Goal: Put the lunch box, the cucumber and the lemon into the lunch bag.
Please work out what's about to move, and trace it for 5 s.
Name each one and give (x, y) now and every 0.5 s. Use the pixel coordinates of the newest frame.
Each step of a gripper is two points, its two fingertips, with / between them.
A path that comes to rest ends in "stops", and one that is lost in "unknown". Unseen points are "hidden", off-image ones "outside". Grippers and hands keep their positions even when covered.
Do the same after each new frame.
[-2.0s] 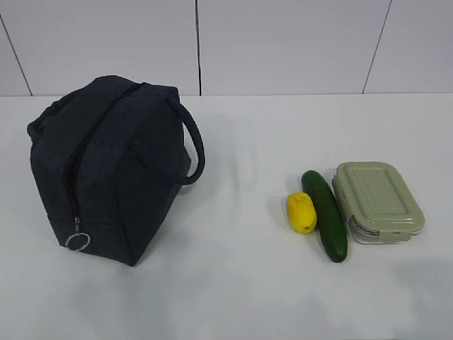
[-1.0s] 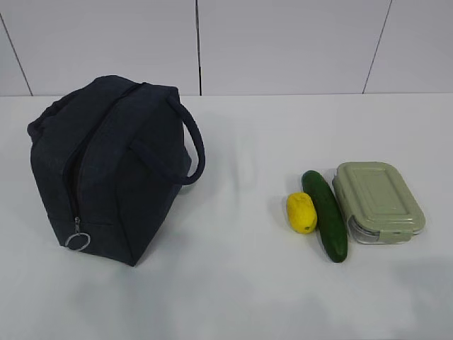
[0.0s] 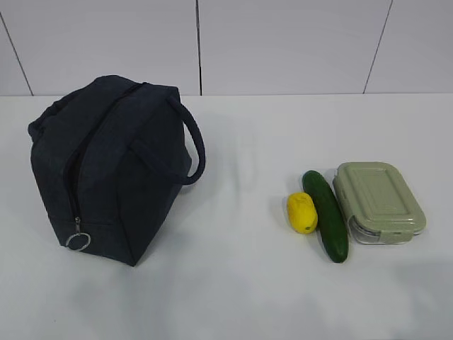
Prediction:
robot's right gripper: outside outside outside (363, 230)/(376, 231) (407, 165)/(416, 176) (440, 165)/(452, 182) (431, 171)/(445, 188) (401, 182)/(416, 193) (403, 180)/(418, 193) (392, 186)/(406, 201) (389, 186)/(403, 199)

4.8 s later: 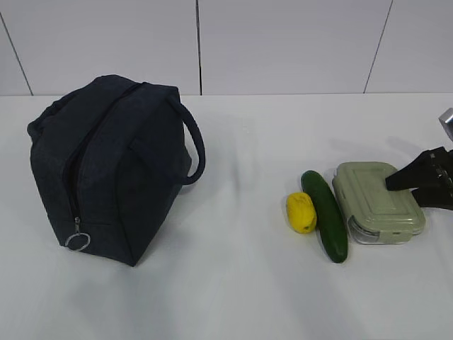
dark navy lunch bag: (112, 169) (112, 169) (112, 169) (112, 169) (112, 169) (112, 169) (112, 169) (112, 169) (109, 169) (100, 136) (86, 121)
green-lidded lunch box: (378, 202) (371, 203) (365, 204) (361, 204) stops
green cucumber: (326, 215) (320, 216) (313, 216) (309, 216) stops
yellow lemon: (301, 212) (294, 212) (288, 212) (284, 212) stops
robot's left gripper: outside outside outside outside outside outside outside (7, 127)/(28, 130) (50, 134)/(66, 136) (47, 111)/(49, 111) (44, 83)/(46, 84)
robot's right gripper: (392, 186)/(405, 199) (386, 186)/(400, 200) (379, 191)/(392, 207) (375, 192)/(387, 207) stops

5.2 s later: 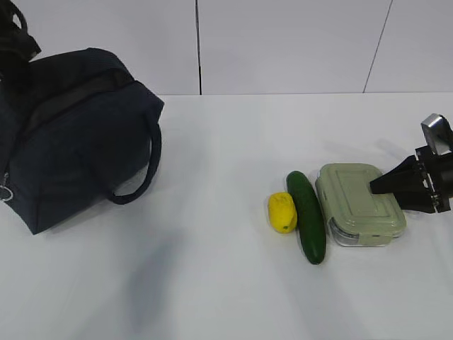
dark navy lunch bag: (78, 139) (96, 139) (96, 139) (96, 139) (96, 139) (96, 139) (101, 140) (118, 143) (150, 148) (171, 150) (165, 147)
green-lidded lunch box: (360, 204) (360, 204) (360, 203) (362, 194) (355, 177) (348, 159) (331, 137) (302, 115) (284, 101) (273, 102) (255, 119)
robot's left gripper: (24, 85)/(25, 86) (63, 100)/(64, 100) (63, 100)/(64, 100) (63, 100)/(64, 100) (63, 100)/(64, 100) (63, 100)/(64, 100) (67, 100)/(68, 101) (92, 104)/(93, 105) (117, 104)/(118, 104) (141, 100)/(142, 101) (148, 98)/(149, 98)
robot's right gripper: (376, 193)/(384, 206) (377, 193)/(384, 206) (377, 192)/(385, 204) (377, 181)/(386, 194) (376, 173)/(384, 186) (370, 149)/(378, 163) (351, 123)/(359, 137) (313, 104)/(320, 118) (306, 81)/(313, 96) (281, 86)/(289, 101) (265, 95)/(273, 109)

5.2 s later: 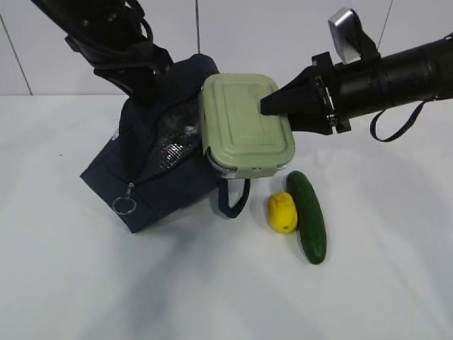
dark navy lunch bag: (163, 146) (145, 146) (151, 149) (144, 154) (141, 155) stops
green-lidded lunch box: (247, 125) (236, 144) (194, 136) (164, 151) (156, 157) (152, 159) (147, 161) stops
robot's left gripper: (149, 98)/(150, 98) (149, 100)/(150, 101) (146, 106)/(147, 106) (146, 111)/(147, 112) (153, 127)/(154, 127) stops
robot's right gripper: (264, 110)/(272, 123) (252, 128)/(261, 141) (208, 112)/(216, 124) (175, 133)/(184, 145) (175, 139)/(186, 149) (171, 136)/(184, 147) (229, 118)/(238, 131) (286, 124)/(300, 135) (304, 160)/(325, 162) (295, 180)/(316, 181) (290, 195)/(309, 196)

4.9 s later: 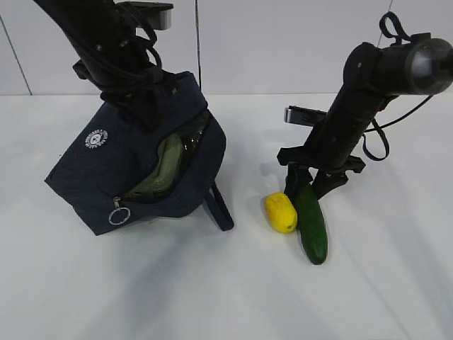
green cucumber: (309, 217) (296, 173) (251, 148) (204, 143) (185, 158) (168, 173) stops
robot's left gripper: (152, 124)/(153, 124) (152, 124)/(153, 124) (156, 121)/(158, 122) (162, 115)/(164, 115) stops
robot's right gripper: (291, 196)/(311, 197) (286, 157)/(301, 158) (241, 121)/(253, 127) (199, 115)/(207, 126) (178, 114)/(185, 129) (186, 117)/(195, 136) (255, 111)/(273, 118) (262, 169)/(285, 166) (275, 207)/(298, 203) (270, 206)/(293, 203) (269, 205)/(291, 202)

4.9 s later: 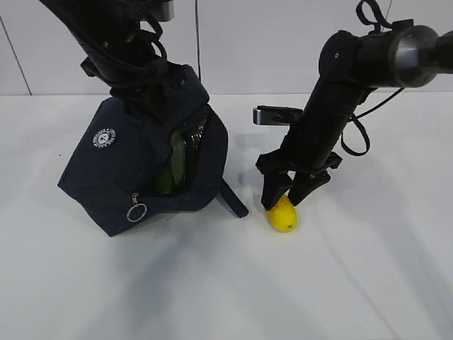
dark navy lunch bag: (147, 152) (146, 153) (146, 153) (146, 153) (146, 154) (146, 154) (146, 154) (158, 151) (192, 141) (226, 132) (244, 131)
yellow lemon: (282, 212) (261, 184) (240, 155) (222, 144) (204, 145) (193, 147) (193, 149) (193, 149) hidden hidden hidden
robot's left gripper: (162, 115)/(163, 116) (162, 116)/(163, 116) (161, 117)/(162, 117) (163, 118)/(164, 119) (163, 119)/(165, 119) (163, 120)/(165, 120) (164, 120)/(165, 120) (164, 120)/(166, 120) (169, 112)/(171, 112) (200, 93)/(202, 93) (222, 110)/(226, 109)
robot's right gripper: (269, 204)/(291, 201) (270, 215)/(289, 212) (252, 160)/(267, 161) (205, 137)/(216, 145) (189, 128)/(205, 141) (226, 127)/(241, 142) (220, 143)/(236, 155) (213, 162)/(225, 172) (213, 148)/(213, 148) (255, 99)/(255, 99) (280, 91)/(280, 91)

